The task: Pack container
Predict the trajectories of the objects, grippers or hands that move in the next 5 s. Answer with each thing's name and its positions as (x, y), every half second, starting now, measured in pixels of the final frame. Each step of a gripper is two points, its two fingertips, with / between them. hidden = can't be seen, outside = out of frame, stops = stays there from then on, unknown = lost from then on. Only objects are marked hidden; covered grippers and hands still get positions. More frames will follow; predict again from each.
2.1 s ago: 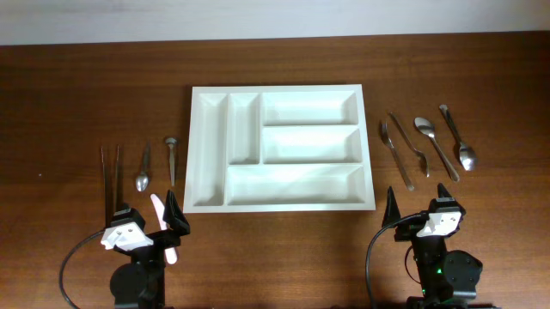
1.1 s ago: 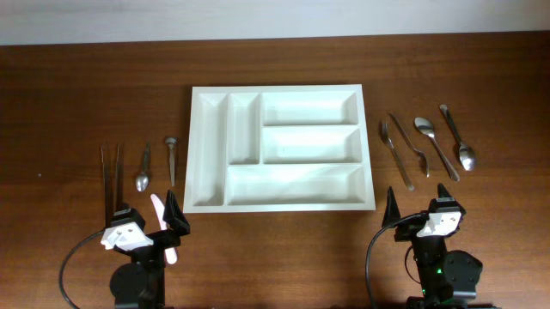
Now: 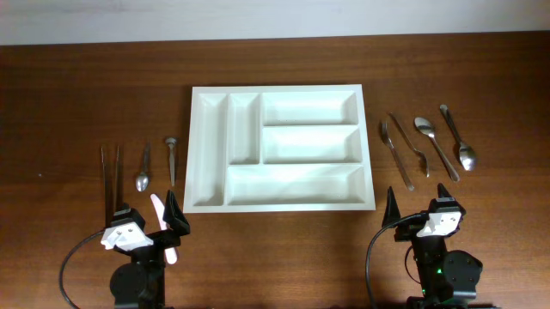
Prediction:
metal fork: (396, 154) (396, 154) (396, 154) (396, 154) (396, 154) (396, 154) (396, 154) (398, 154) (401, 154) (378, 140) (339, 116)
robot's right gripper: (391, 189)/(437, 185) (391, 189)/(437, 185) (391, 188)/(437, 185) (400, 165)/(448, 162) (395, 124)/(437, 114) (391, 141)/(407, 135) (385, 147)/(399, 143) (391, 149)/(404, 145) (397, 153)/(399, 153) (399, 130)/(399, 130) (342, 109)/(342, 109)

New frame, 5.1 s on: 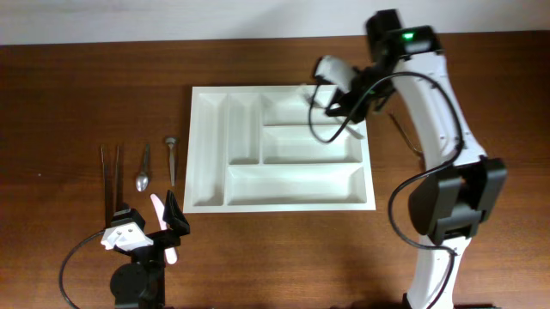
metal fork: (331, 112) (320, 133) (309, 154) (307, 158) stops
metal fork: (410, 144) hidden hidden hidden (410, 144) (410, 144) (410, 144) (411, 144) (406, 136) (368, 109) (322, 128)
robot's right gripper: (324, 114)/(324, 114) (308, 131)/(308, 131) (307, 154)/(309, 138) (340, 114)/(357, 89) (431, 76)/(457, 66) (412, 122)/(428, 118) (401, 145)/(416, 140) (401, 148)/(415, 143) (408, 148)/(408, 148) (371, 107)/(371, 107) (320, 134)/(320, 134)

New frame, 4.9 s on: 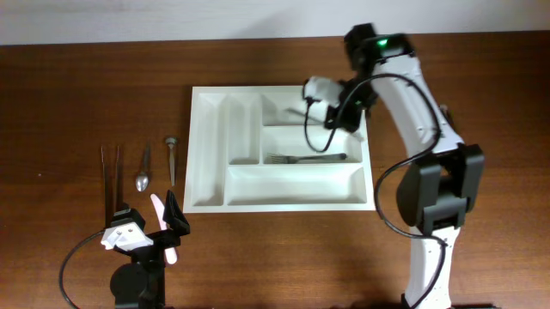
metal fork: (324, 123) (312, 149) (309, 148) stops
large metal spoon: hidden hidden hidden hidden (434, 147) (431, 147) (417, 124) (368, 105) (321, 104) (310, 109) (303, 116)
robot's right gripper: (325, 128)/(325, 128) (321, 149)/(322, 136) (377, 113)/(388, 103) (428, 121)/(442, 115) (419, 144)/(434, 139) (427, 143)/(427, 143) (416, 120)/(416, 120) (360, 96)/(360, 96) (312, 96)/(312, 96) (306, 118)/(307, 103) (353, 100)/(379, 80)

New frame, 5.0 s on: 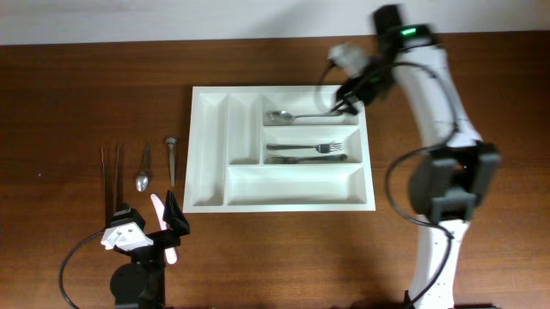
large metal spoon: hidden (458, 139) (458, 139) (453, 139) (453, 113) (367, 69) (312, 98) (312, 108) (314, 120) stops
robot's right gripper: (344, 105)/(368, 83) (455, 98)/(482, 94) (444, 140)/(469, 137) (453, 141)/(454, 141) (450, 111)/(451, 111) (362, 70)/(362, 69) (313, 102)/(313, 101) (314, 107)/(314, 107) (313, 99)/(322, 78) (398, 57)/(438, 54) (399, 56)/(439, 56)

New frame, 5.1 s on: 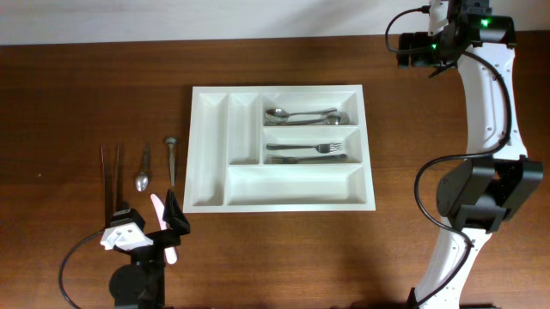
small metal teaspoon: (171, 160) (171, 160) (171, 160) (171, 160) (171, 160) (171, 160) (167, 145) (162, 127) (213, 117) (240, 126) (245, 132)
robot's left gripper: (128, 202)/(171, 191) (107, 190)/(157, 175) (109, 142)/(158, 138) (135, 147)/(176, 145) (142, 148)/(171, 144) (160, 149)/(178, 146) (171, 149)/(171, 149) (165, 120)/(165, 120) (227, 96)/(227, 96) (245, 120)/(245, 120) (227, 133)/(253, 133)

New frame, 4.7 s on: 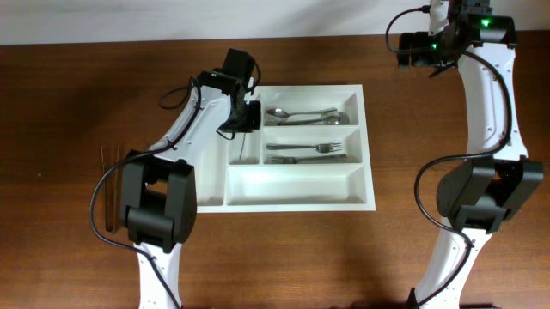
small metal teaspoon: hidden hidden (143, 169) (143, 169) (143, 169) (143, 169) (146, 166) (146, 159) (162, 131) (222, 117) (241, 124)
robot's left gripper: (243, 126)/(252, 126) (192, 123)/(223, 121) (129, 119)/(165, 117) (125, 157)/(157, 154) (136, 164)/(161, 161) (136, 170)/(161, 167) (146, 163)/(151, 163) (148, 164)/(148, 164) (163, 120)/(163, 120) (232, 112)/(232, 112) (240, 121)/(261, 119)

